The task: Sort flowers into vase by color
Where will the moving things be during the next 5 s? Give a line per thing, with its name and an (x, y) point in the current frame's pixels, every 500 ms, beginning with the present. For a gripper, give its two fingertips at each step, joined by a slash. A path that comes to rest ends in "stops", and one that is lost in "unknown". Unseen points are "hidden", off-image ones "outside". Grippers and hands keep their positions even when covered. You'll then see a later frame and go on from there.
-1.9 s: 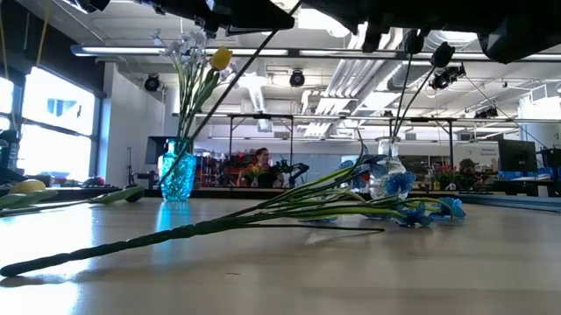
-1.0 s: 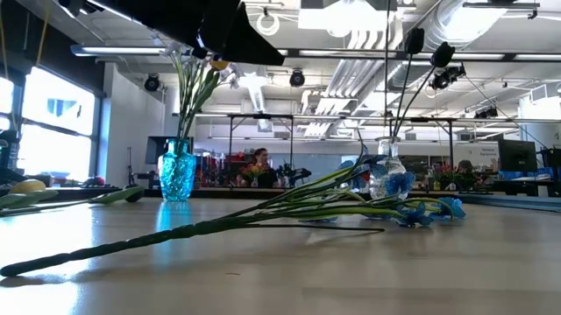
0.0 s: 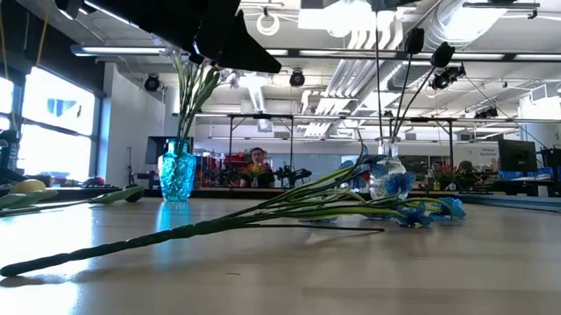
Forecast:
black tulip: (379, 79) (384, 83) (388, 87) (386, 93) (384, 99) stops
blue flower bunch: (298, 208) (298, 208) (298, 208) (298, 208) (298, 208) (298, 208) (298, 208) (298, 208) (298, 208) (298, 208) (286, 205)
robot's left gripper: (272, 68)/(279, 69) (271, 70)/(278, 72) (271, 71)/(278, 72) (270, 72)/(278, 73) (270, 72)/(278, 73) (269, 74)/(277, 75) (220, 118)/(214, 117) (221, 125)/(214, 121) (223, 99)/(223, 83) (289, 151)/(302, 135) (280, 191)/(295, 184)
robot's right gripper: (376, 7)/(376, 7) (376, 24)/(387, 23) (385, 7)/(399, 12) (394, 30)/(409, 35) (402, 15)/(421, 26) outside (364, 9)/(363, 35) (386, 85)/(392, 91) (500, 93)/(474, 94) (503, 166)/(477, 167) (485, 142)/(458, 147)

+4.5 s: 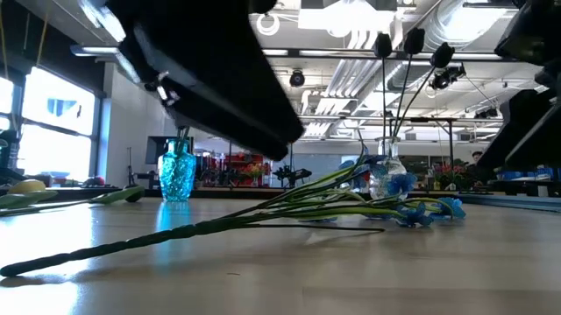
blue flower bunch: (298, 208) (286, 205) (274, 202) (264, 200) stops
yellow tulip: (21, 196) (21, 196) (21, 196) (21, 196) (21, 196) (21, 196) (24, 197) (26, 198) (33, 199) (66, 178) (130, 113)
robot's left gripper: (289, 151)/(302, 135) (280, 191)/(295, 184) (257, 216)/(269, 216) (140, 169)/(147, 173) outside/(25, 175) outside (13, 188)/(15, 189) (17, 177)/(22, 178) (2, 208)/(27, 210) (39, 195)/(40, 195) (162, 82)/(162, 82)
robot's right gripper: (503, 166)/(477, 167) (485, 142)/(458, 147) (475, 137)/(453, 143) (475, 138)/(453, 143) (476, 138)/(452, 142) (475, 137)/(452, 142) (475, 135)/(451, 141) (475, 134)/(451, 140) (474, 134)/(451, 141) (474, 134)/(451, 140) (501, 62)/(436, 88)

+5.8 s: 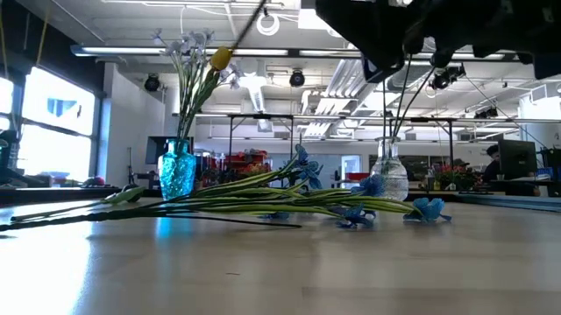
blue flower bunch: (261, 200) (261, 200) (261, 200) (261, 200) (261, 200) (261, 200) (261, 200) (251, 200) (230, 199) (219, 199) (219, 199)
yellow tulip: (235, 47) (282, 57) (282, 58) (281, 59) (308, 92) (327, 95) (330, 96) (318, 84) (258, 55) (177, 45) (144, 56)
robot's left gripper: outside outside outside outside outside outside outside outside (280, 8)/(280, 8) outside (135, 40)/(135, 40)
robot's right gripper: outside/(318, 12) outside (316, 6)/(309, 25) outside (314, 47)/(314, 47) (330, 54)/(330, 54) (331, 58)/(331, 58) (334, 66)/(334, 66) (359, 43)/(350, 62) (386, 24)/(374, 43) (382, 26)/(372, 44)

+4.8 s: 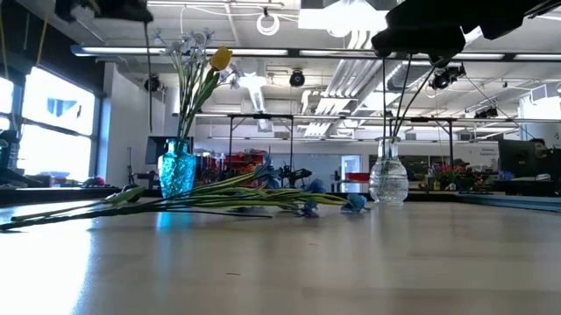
yellow tulip: (148, 54) (137, 60) (133, 51) (138, 43) (158, 31) (147, 51) (147, 63) (152, 73) (154, 83) (158, 89) (162, 92)
robot's left gripper: (152, 18)/(152, 18) (135, 28)/(135, 28) (146, 7)/(146, 7) (133, 1)/(133, 1) outside (143, 12)/(143, 12) (148, 49)/(148, 49) (162, 72)/(162, 72) (161, 80)/(164, 78) (166, 76)/(175, 74) (163, 79)/(174, 79)
robot's right gripper: (385, 25)/(374, 43) (369, 32)/(362, 48) (365, 9)/(357, 30) (367, 1)/(357, 24) outside/(348, 3) outside/(346, 3) outside/(348, 1) outside/(348, 2) outside/(348, 2) outside/(348, 2) outside/(349, 5)

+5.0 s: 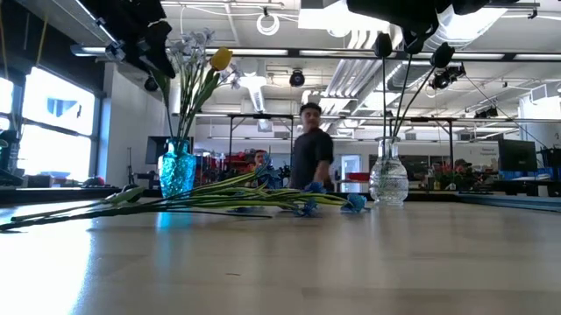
blue flower bunch: (219, 199) (219, 199) (219, 199) (219, 199) (219, 199) (219, 199) (219, 199) (219, 199) (219, 199) (235, 191) (323, 35)
robot's left gripper: (163, 79)/(174, 79) (139, 94)/(147, 99) (111, 95)/(118, 101) (105, 59)/(117, 58) (85, 77)/(98, 70) (7, 107)/(9, 95) (136, 212)/(148, 214) (172, 147)/(190, 155) (152, 200)/(163, 211) (181, 196)/(182, 196) (321, 37)/(321, 37)
robot's right gripper: outside/(349, 5) outside/(350, 11) outside/(350, 12) outside/(350, 12) (395, 43)/(380, 60) (492, 81)/(460, 92) (437, 94)/(419, 100) (434, 84)/(416, 93) (434, 84)/(416, 92) (451, 82)/(427, 91) (464, 76)/(436, 95)

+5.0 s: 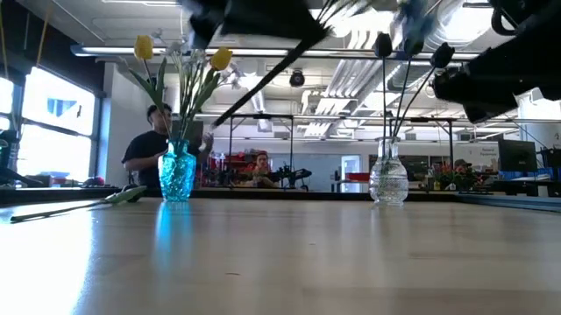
blue flower bunch: (323, 35) (329, 32) (326, 34) (320, 35) (318, 35) (328, 33) (354, 33) (396, 50) (400, 61) (396, 71) (393, 79)
robot's left gripper: (321, 37)/(321, 37) outside outside outside outside outside (356, 20)/(364, 14) (295, 98)/(310, 94) stops
robot's right gripper: (464, 76)/(436, 95) outside outside outside outside outside outside (397, 23)/(397, 23) (395, 52)/(395, 52) (383, 89)/(383, 89) (378, 80)/(386, 83)

